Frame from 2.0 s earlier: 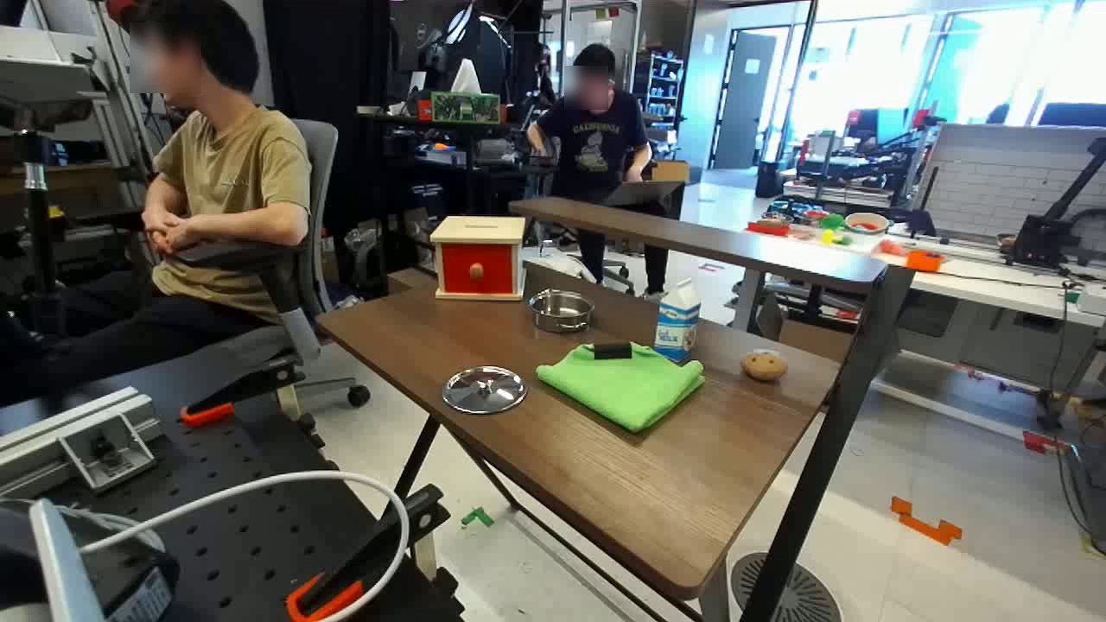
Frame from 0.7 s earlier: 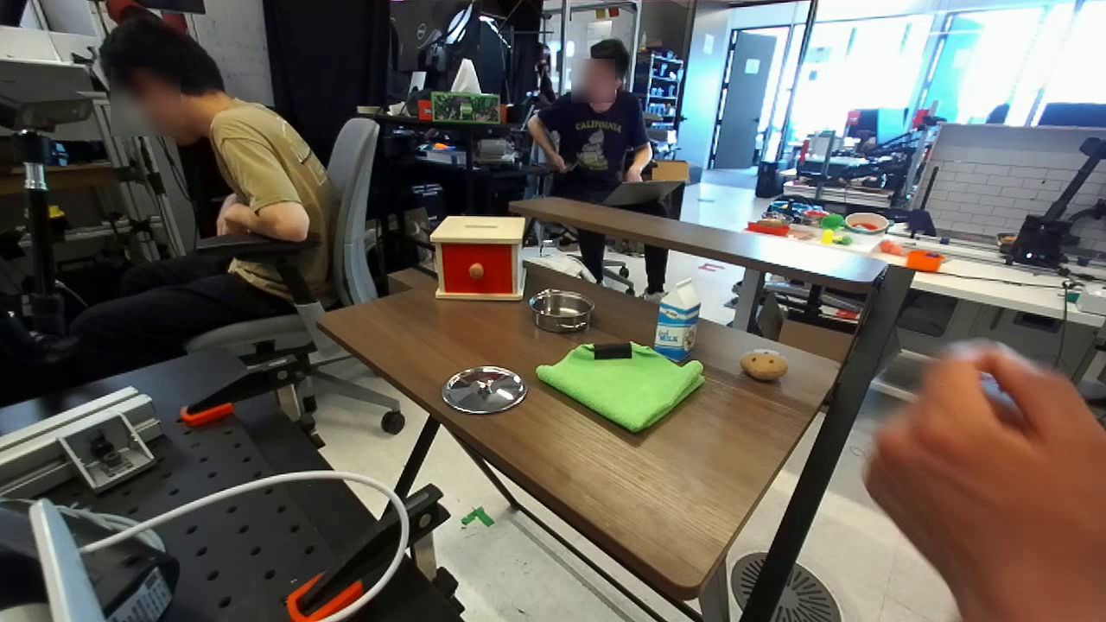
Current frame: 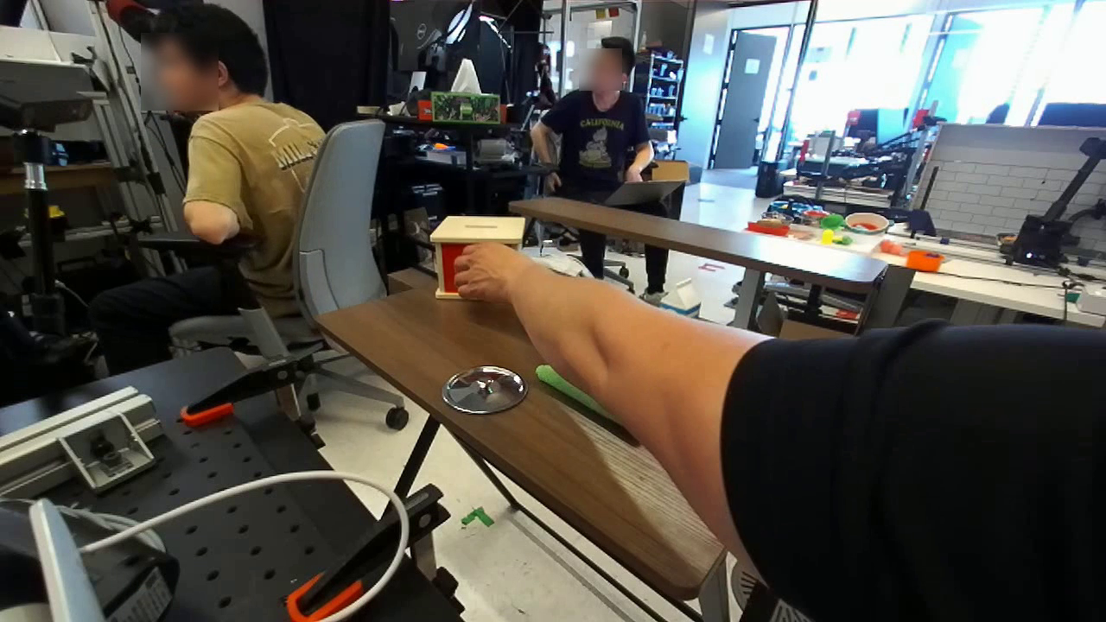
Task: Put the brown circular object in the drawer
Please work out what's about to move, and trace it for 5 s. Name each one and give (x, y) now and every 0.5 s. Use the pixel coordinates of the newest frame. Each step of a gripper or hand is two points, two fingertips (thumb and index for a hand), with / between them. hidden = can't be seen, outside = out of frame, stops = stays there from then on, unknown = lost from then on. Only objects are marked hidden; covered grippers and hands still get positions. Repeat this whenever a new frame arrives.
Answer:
red wooden drawer: (479, 266) (475, 278) (472, 286) stops
human hand: (470, 275)/(473, 268) (464, 295)/(468, 288) (460, 294)/(467, 289) (459, 267)/(470, 266) outside outside outside outside outside outside outside
gripper: outside outside outside outside outside outside outside outside outside (465, 96)/(455, 85) (668, 181)/(644, 166)

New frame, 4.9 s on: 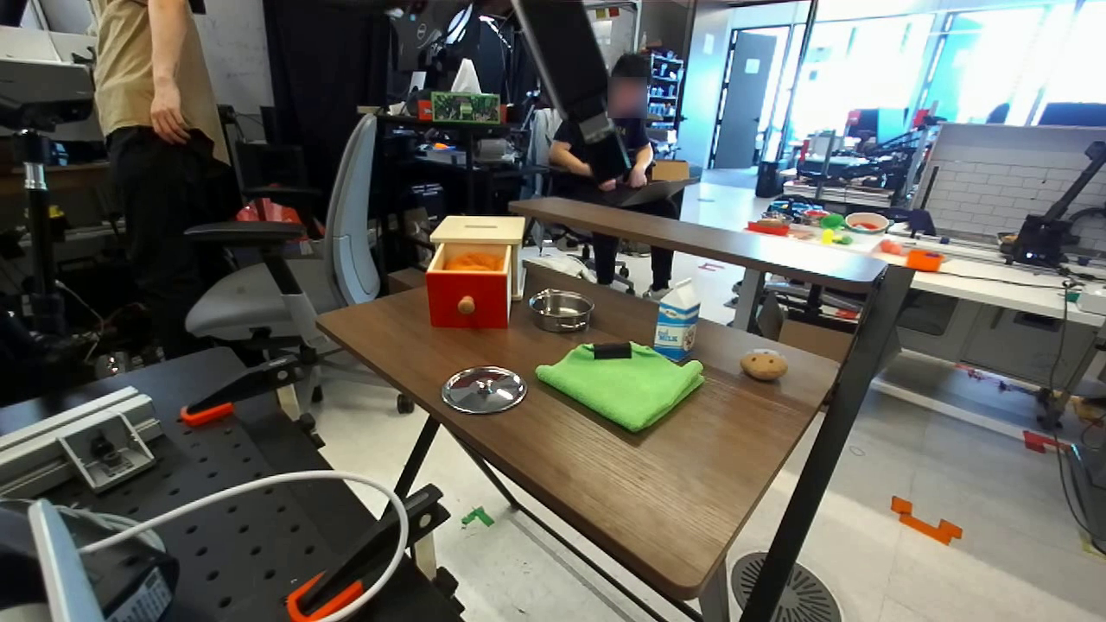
gripper: (613, 176)/(595, 159) (736, 220)/(710, 209) (698, 316)/(680, 297) (714, 286)/(682, 270) (726, 296)/(693, 278) (751, 297)/(717, 281) (741, 342)/(707, 322) (750, 348)/(715, 327) (778, 364)/(741, 343) (789, 393)/(757, 373) (782, 374)/(772, 368)

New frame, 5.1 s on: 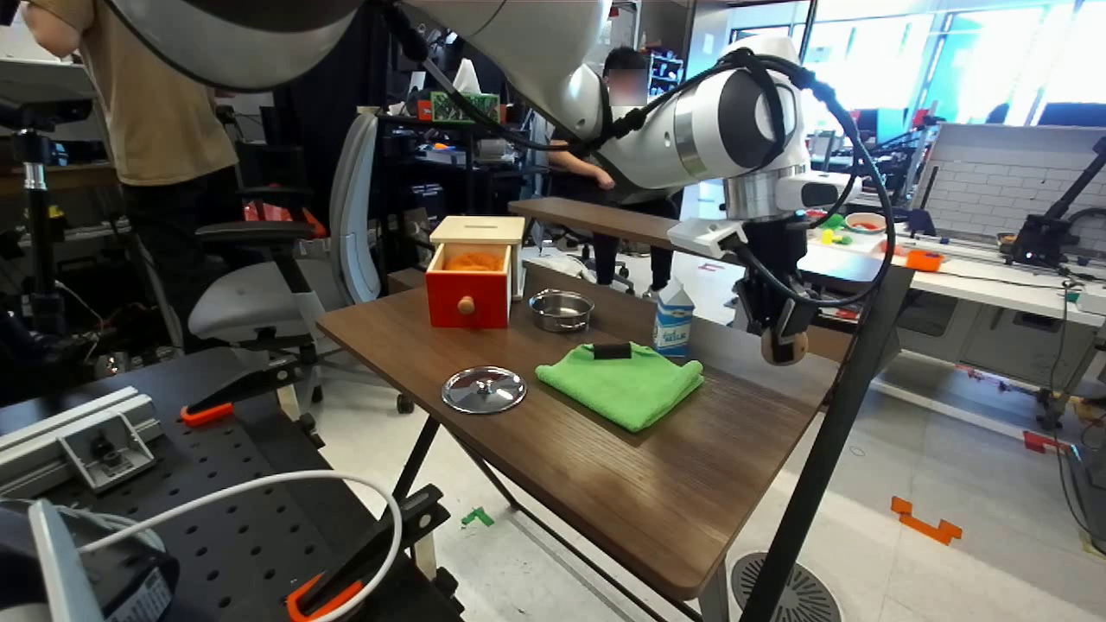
brown round plush toy: (783, 346) (797, 293) (779, 257) (700, 241) (620, 226) (532, 223) (444, 219) (406, 212) (429, 205) (448, 211) (461, 227)
gripper: (784, 362)/(778, 359) (800, 307)/(794, 305) (783, 273)/(776, 273) (705, 256)/(699, 255) (624, 240)/(619, 240) (543, 231)/(538, 232) (452, 232)/(447, 234) (411, 220)/(407, 222) (436, 213)/(432, 215) (460, 223)/(456, 225) (474, 244)/(470, 245)

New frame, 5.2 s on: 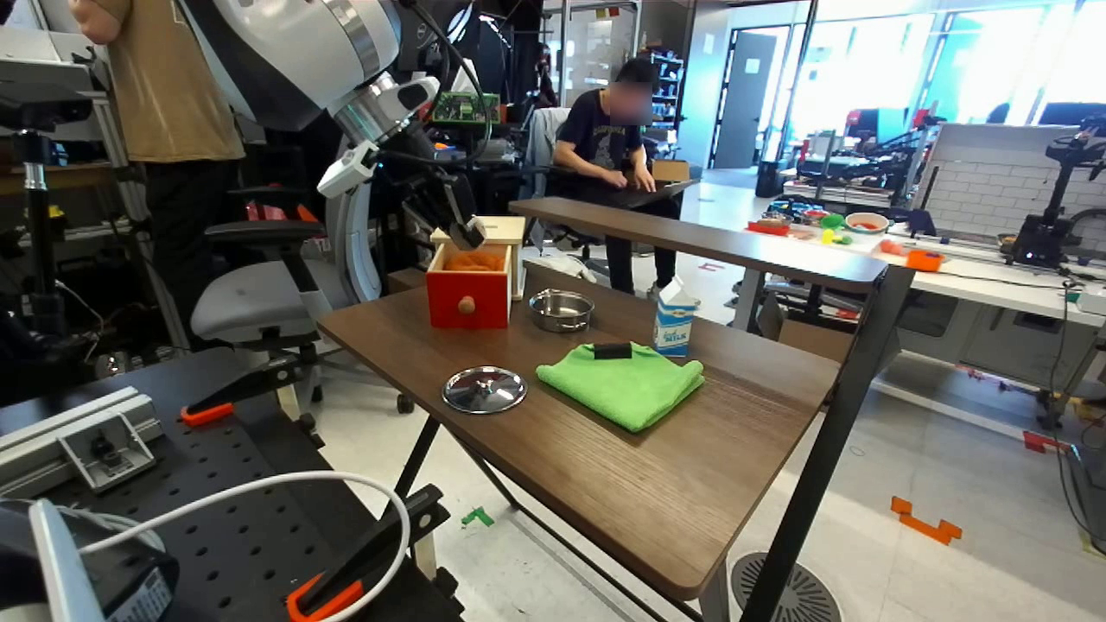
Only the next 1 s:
brown round plush toy: (467, 233) (472, 247) (477, 261)

